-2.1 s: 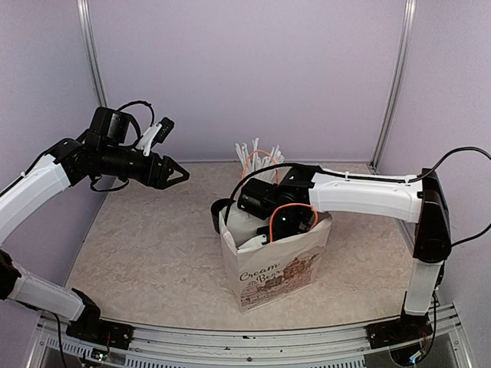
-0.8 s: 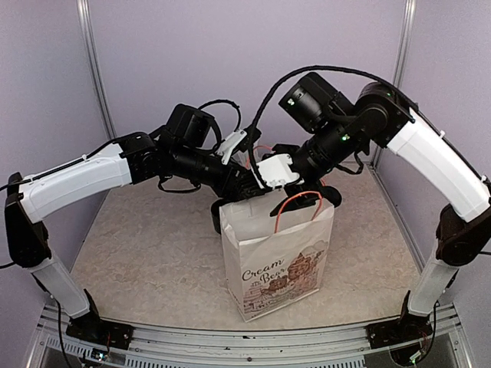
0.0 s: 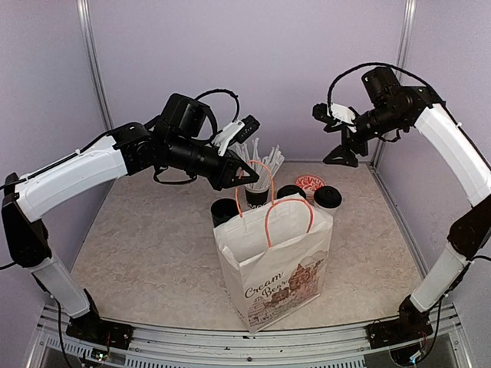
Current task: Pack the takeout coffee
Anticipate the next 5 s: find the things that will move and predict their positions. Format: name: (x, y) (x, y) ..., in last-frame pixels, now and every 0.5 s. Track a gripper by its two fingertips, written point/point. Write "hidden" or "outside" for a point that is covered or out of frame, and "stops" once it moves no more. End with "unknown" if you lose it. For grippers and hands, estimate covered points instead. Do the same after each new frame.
white paper bag with orange handles: (274, 258) (265, 244) (260, 238) (260, 238) (260, 238) (260, 238) (260, 238) (260, 238) (260, 238) (260, 234) (258, 233)
white coffee cup with black lid: (326, 206) (326, 206) (326, 206) (326, 206) (326, 206) (326, 207) (329, 201) (322, 179) (296, 159) (286, 183) (275, 190)
robot's left gripper: (257, 179)/(257, 179) (257, 168)/(257, 169) (252, 164)/(259, 171) (248, 171)/(257, 178) (246, 169)/(255, 177) (244, 173)/(254, 181) (240, 170)/(251, 179) (226, 177)/(240, 186) (233, 197)/(239, 201) (240, 196)/(241, 196) (244, 195)/(244, 196)
robot's right gripper: (324, 162)/(325, 131) (333, 182)/(338, 164) (330, 195)/(335, 177) (328, 201)/(332, 183) (326, 201)/(330, 187) (327, 205)/(330, 190) (329, 205)/(332, 192) (334, 161)/(338, 144) (320, 163)/(312, 132) (308, 186)/(298, 156) (290, 199)/(279, 170)

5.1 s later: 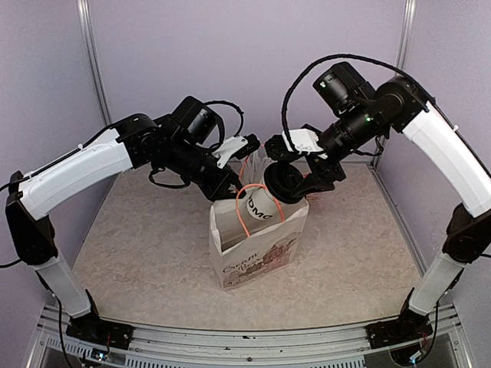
white paper bag with orange handles: (257, 233) (257, 237) (258, 237) (261, 231) (267, 234) (271, 245) (274, 258) stops
white coffee cup with black lid: (272, 192) (274, 189) (274, 193) (274, 217) (277, 238) (282, 254) (292, 257) (290, 254) (287, 250) stops
brown cardboard cup carrier: hidden hidden hidden hidden (255, 250) (259, 254) (264, 255) (270, 258) stops
robot's left gripper: (243, 195)/(244, 196) (243, 197)/(243, 197) (243, 202)/(243, 203) (242, 184)/(243, 185) (247, 180)/(252, 187) (230, 157)/(245, 176) (233, 186)/(248, 199) (245, 204)/(258, 216) (246, 213)/(259, 224) (250, 217)/(261, 229) (253, 217)/(264, 228)
robot's right gripper: (291, 195)/(281, 166) (298, 186)/(289, 155) (291, 191)/(282, 161) (288, 215)/(275, 185) (288, 234)/(274, 205) (298, 260)/(281, 232) (306, 266)/(290, 238) (309, 271)/(295, 244) (302, 267)/(289, 240) (301, 260)/(290, 234) (302, 261)/(292, 236)

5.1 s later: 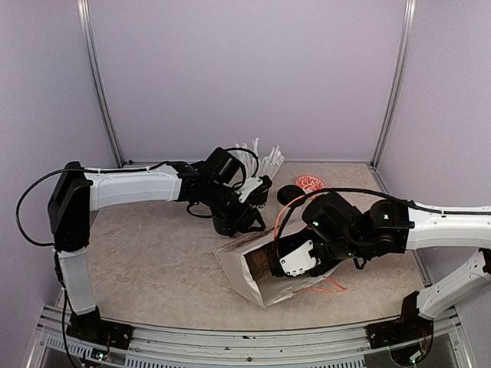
white paper bag with orange handles: (274, 261) (274, 261) (274, 261) (274, 259) (274, 258) (273, 257) (271, 255) (271, 257) (271, 271) (269, 272) (267, 275)
white coffee cup with black lid: (287, 250) (286, 249) (286, 249) (285, 248) (285, 248) (285, 248) (284, 249) (283, 254) (283, 269) (280, 271) (275, 275)
brown cardboard cup carrier: (268, 257) (268, 257) (268, 257) (268, 256) (267, 256) (265, 256) (262, 258) (262, 264) (268, 277) (265, 279) hidden
robot's left gripper: (253, 218)/(264, 229) (254, 220)/(265, 231) (254, 220)/(265, 231) (254, 220)/(265, 231) (252, 218)/(263, 228) (253, 218)/(263, 229) (252, 219)/(262, 229) (257, 225)/(266, 235) (265, 234)/(274, 245) (257, 230)/(266, 240) (250, 225)/(259, 234)
robot's right gripper: (301, 260)/(291, 235) (298, 259)/(289, 233) (297, 258)/(288, 233) (296, 257)/(287, 232) (296, 258)/(287, 233) (296, 261)/(286, 236) (290, 259)/(280, 234) (290, 263)/(279, 238) (293, 277)/(279, 254) (291, 278)/(275, 256) (291, 283)/(273, 262)

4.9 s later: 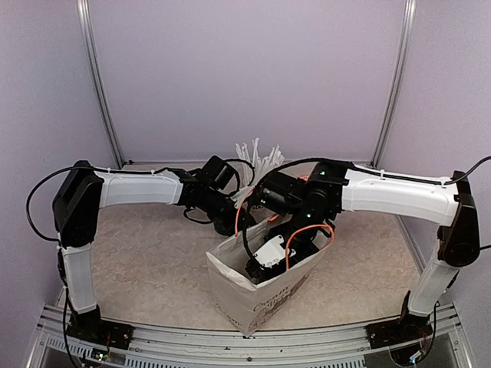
white paper bag with orange handles: (266, 274) (267, 278) (265, 271) (265, 261) (266, 257) (266, 257) (265, 255) (259, 246) (257, 245) (254, 243) (246, 234)
white coffee cup with black lid: (275, 274) (275, 277) (272, 271) (270, 266) (270, 265) (270, 265) (269, 264) (264, 253) (263, 251) (261, 250) (257, 242)
brown cardboard cup carrier: hidden hidden hidden (259, 276) (259, 276) (259, 276) (257, 274) (248, 261) (245, 256) (244, 255) hidden
robot's left gripper: (251, 228)/(260, 237) (245, 217)/(255, 225) (226, 189)/(238, 199) (216, 173)/(225, 187) (225, 186)/(234, 202) (210, 174)/(219, 187) (234, 186)/(238, 190) (242, 174)/(242, 174) (224, 175)/(233, 185) (231, 181)/(240, 198) (230, 179)/(240, 188)
robot's right gripper: (291, 280)/(273, 260) (290, 286)/(274, 265) (285, 282)/(270, 260) (280, 277)/(263, 246) (279, 276)/(263, 246) (279, 276)/(263, 246) (279, 276)/(263, 246) (279, 270)/(262, 238) (279, 269)/(262, 236) (277, 265)/(260, 231) (274, 249)/(257, 213)

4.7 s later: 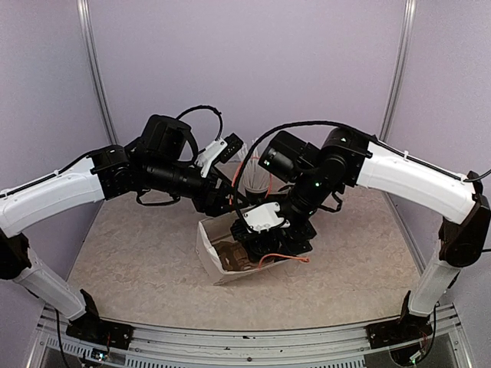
white paper bag with orange handles: (253, 242) (242, 229) (235, 226) stops
white coffee cup with black lid: (261, 249) (255, 236) hidden hidden hidden hidden hidden hidden hidden hidden hidden
white coffee cup with black lid: hidden hidden (292, 205) (292, 205) (292, 205) (294, 208) (297, 210) (298, 223) (300, 266) (261, 292) (222, 294)
robot's left gripper: (236, 190)/(248, 203) (221, 172)/(232, 181) (208, 163)/(229, 177) (173, 130)/(200, 141) (173, 135)/(200, 145) (173, 135)/(200, 145) (175, 137)/(202, 147) (177, 138)/(203, 148) (198, 136)/(226, 152) (186, 158)/(216, 171) (163, 167)/(190, 178)
robot's right gripper: (276, 262)/(259, 228) (280, 221)/(266, 182) (304, 178)/(306, 152) (295, 200)/(302, 181) (291, 198)/(298, 182) (289, 200)/(295, 183) (290, 206)/(297, 189) (298, 211)/(304, 196) (311, 253)/(308, 229) (274, 307)/(258, 277) (220, 303)/(208, 274)

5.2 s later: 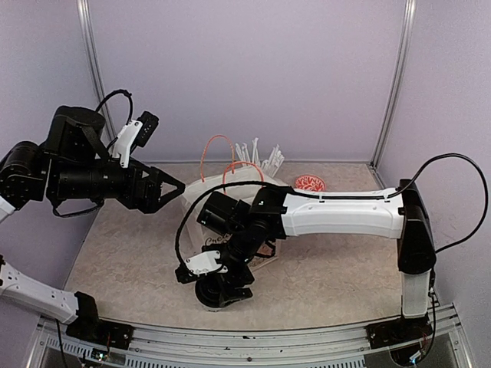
robot's left gripper: (157, 176)/(184, 188) (157, 202)/(182, 221) (180, 264)/(198, 296) (200, 259)/(216, 292) (208, 269)/(220, 300) (208, 266)/(220, 296) (206, 265)/(220, 293) (207, 270)/(220, 297) (209, 271)/(224, 297) (208, 274)/(224, 299) (202, 273)/(221, 300)
robot's right gripper: (221, 307)/(207, 273) (226, 295)/(205, 254) (265, 281)/(234, 237) (301, 239)/(280, 193) (303, 242)/(283, 197) stops

